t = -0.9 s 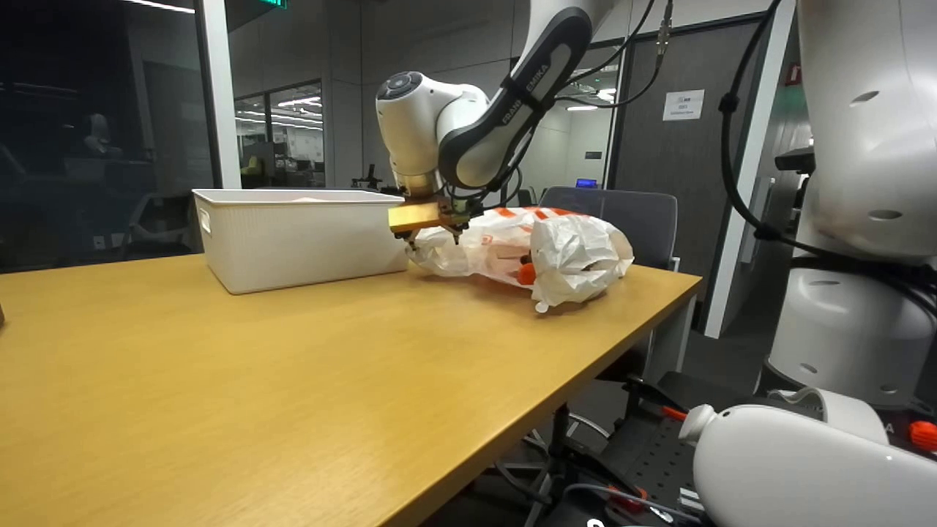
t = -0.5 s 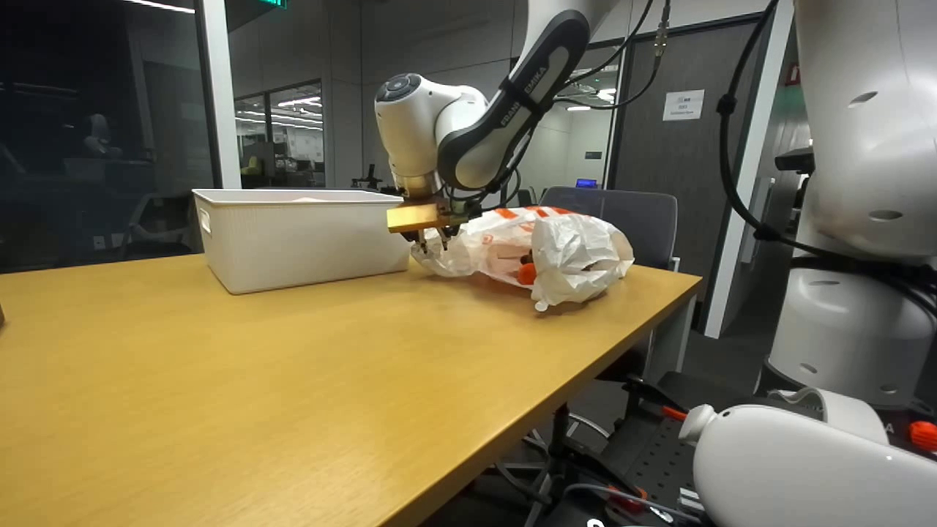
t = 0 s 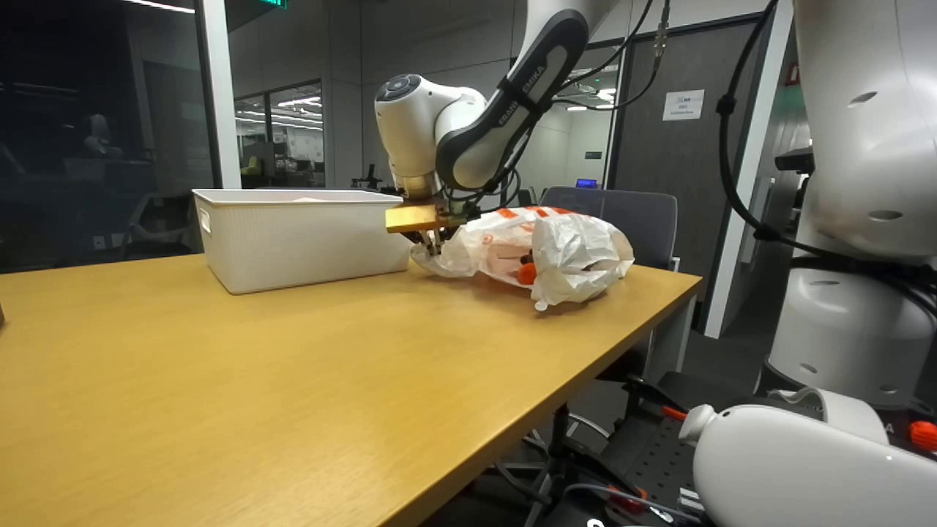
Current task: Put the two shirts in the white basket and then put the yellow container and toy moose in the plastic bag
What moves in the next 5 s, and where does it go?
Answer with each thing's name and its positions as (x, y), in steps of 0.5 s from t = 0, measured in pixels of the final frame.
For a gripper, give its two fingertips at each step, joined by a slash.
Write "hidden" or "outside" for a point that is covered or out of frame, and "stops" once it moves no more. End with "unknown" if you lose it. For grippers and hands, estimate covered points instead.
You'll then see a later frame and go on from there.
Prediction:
white plastic bag with orange print: (526, 255) (526, 255) (526, 255) (526, 255) (525, 255) (514, 256) (483, 251) (464, 246) stops
brown and orange toy moose: (533, 268) (533, 268) (533, 268) (533, 268) (535, 268) (528, 269) (492, 278) (467, 286) stops
gripper: (437, 250)/(432, 251) (444, 259)/(415, 261) (445, 263)/(404, 267) (437, 265)/(412, 269) (426, 268)/(424, 268) (405, 274)/(404, 274) (364, 232)/(363, 232) (386, 169)/(383, 169) (414, 195)/(376, 184) (472, 195)/(420, 198) (481, 177)/(431, 194)

